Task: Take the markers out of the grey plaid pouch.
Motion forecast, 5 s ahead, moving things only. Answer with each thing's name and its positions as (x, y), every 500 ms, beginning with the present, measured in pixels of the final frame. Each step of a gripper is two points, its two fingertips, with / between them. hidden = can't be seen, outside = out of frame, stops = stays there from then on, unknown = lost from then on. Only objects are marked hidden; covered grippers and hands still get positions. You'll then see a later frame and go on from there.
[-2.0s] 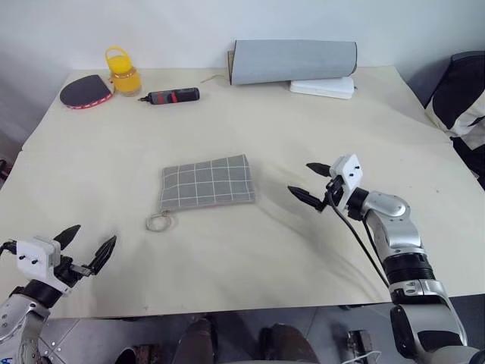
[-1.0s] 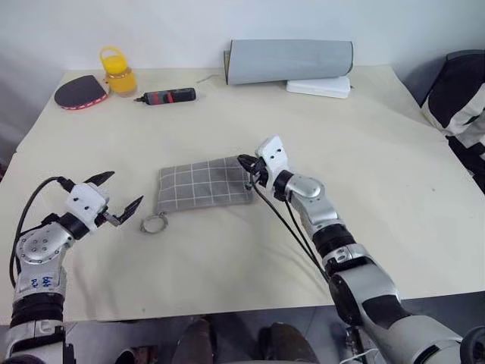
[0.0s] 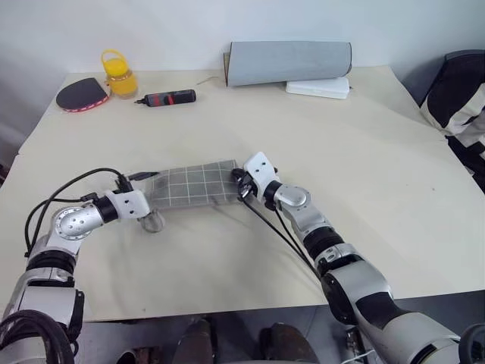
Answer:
grey plaid pouch: (195, 186) (202, 185) (230, 180) (244, 181) (246, 182) (242, 187) (247, 187) (252, 186) (250, 185) (241, 186) (236, 187)
left gripper: (160, 173)/(161, 205) (174, 189)/(171, 198) (208, 188)/(205, 193) (223, 189)/(220, 194) (226, 191)/(223, 195) (219, 195)/(216, 200) (228, 194)/(225, 199) (230, 193)/(227, 198) (228, 192)/(226, 197) (214, 195)/(212, 200) (211, 198)/(208, 203)
right gripper: (231, 171)/(233, 176) (236, 163)/(234, 169) (246, 186)/(237, 203) (239, 208)/(228, 226) (231, 217)/(227, 225) (262, 204)/(262, 207) (239, 211)/(229, 231) (233, 212)/(229, 226) (230, 216)/(230, 221) (269, 198)/(270, 201) (295, 191)/(293, 196)

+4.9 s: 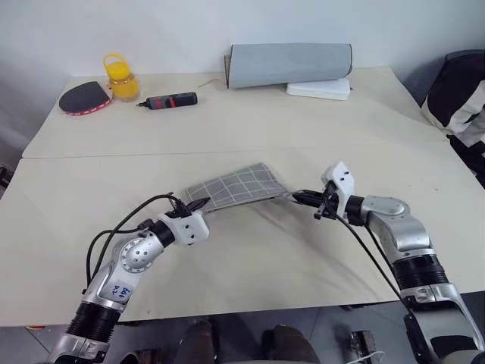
grey plaid pouch: (236, 187) (236, 187) (240, 184) (241, 182) (242, 183) (242, 183) (244, 183) (254, 180) (257, 182) stops
left gripper: (211, 198)/(208, 202) (211, 199)/(208, 203) (214, 194)/(213, 200) (216, 194)/(214, 199) (218, 195)/(216, 200) (219, 196)/(217, 201) (220, 197)/(218, 202) (228, 188)/(227, 193) (233, 186)/(232, 191) (233, 185)/(232, 190) (234, 196)/(237, 201)
right gripper: (293, 194)/(293, 197) (303, 180)/(296, 189) (268, 189)/(265, 194) (258, 196)/(258, 198) (256, 189)/(257, 192) (255, 195)/(256, 197) (252, 193)/(252, 196) (253, 183)/(250, 189) (257, 179)/(252, 188) (258, 177)/(251, 187) (253, 183)/(249, 191)

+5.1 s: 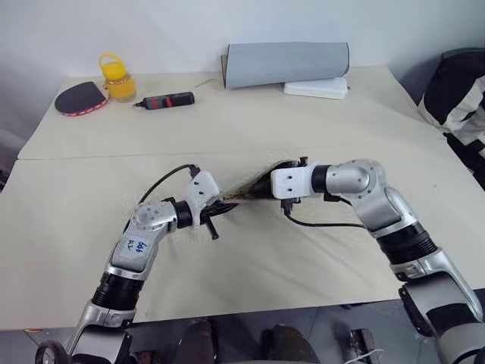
grey plaid pouch: (260, 184) (260, 190) (263, 194) (266, 199) (262, 195) (251, 183) (240, 171) (243, 174) (249, 177) (256, 171) (258, 177)
green highlighter: hidden hidden hidden hidden hidden hidden (273, 146) (318, 171) (323, 187) stops
left gripper: (235, 199)/(239, 204) (239, 200)/(242, 205) (244, 203)/(247, 207) (248, 205)/(251, 210) (245, 202)/(248, 207) (231, 193)/(235, 197) (218, 183)/(222, 187) (218, 187)/(221, 191) (221, 190)/(224, 194) (228, 184)/(231, 189) (237, 188)/(241, 193)
right gripper: (252, 184)/(249, 193) (255, 187)/(253, 197) (257, 192)/(256, 200) (258, 197)/(258, 203) (262, 190)/(262, 197) (271, 168)/(270, 177) (280, 146)/(277, 157) (323, 170)/(323, 176) (328, 171)/(321, 192) (292, 118)/(287, 133) (265, 161)/(264, 171)

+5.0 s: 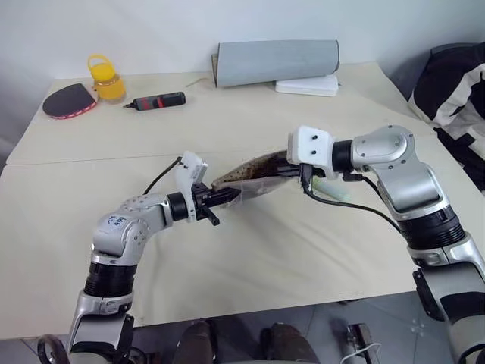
grey plaid pouch: (258, 177) (258, 187) (258, 193) (257, 194) (258, 193) (258, 193) (264, 196) (262, 195) (261, 185) (179, 130) (177, 168)
black marker with red cap: hidden hidden hidden hidden hidden (271, 193) (279, 190) (277, 190) (255, 164) (282, 137) (301, 196)
black and white jacket: (455, 105) (453, 105) (453, 105) (453, 104) (453, 104) (454, 102) (457, 99) (464, 125) (476, 144) hidden hidden
left gripper: (237, 188)/(241, 193) (240, 194)/(243, 199) (241, 200)/(244, 204) (241, 202)/(244, 206) (240, 201)/(243, 206) (239, 201)/(242, 205) (247, 199)/(250, 204) (241, 196)/(245, 199) (242, 190)/(245, 194) (152, 141)/(156, 146) (150, 191)/(155, 196)
right gripper: (265, 161)/(264, 171) (259, 175)/(259, 185) (255, 185)/(257, 195) (252, 189)/(253, 200) (250, 189)/(252, 199) (258, 189)/(258, 195) (268, 186)/(268, 192) (267, 182)/(268, 189) (246, 155)/(242, 166) (277, 128)/(273, 136) (293, 190)/(291, 196)

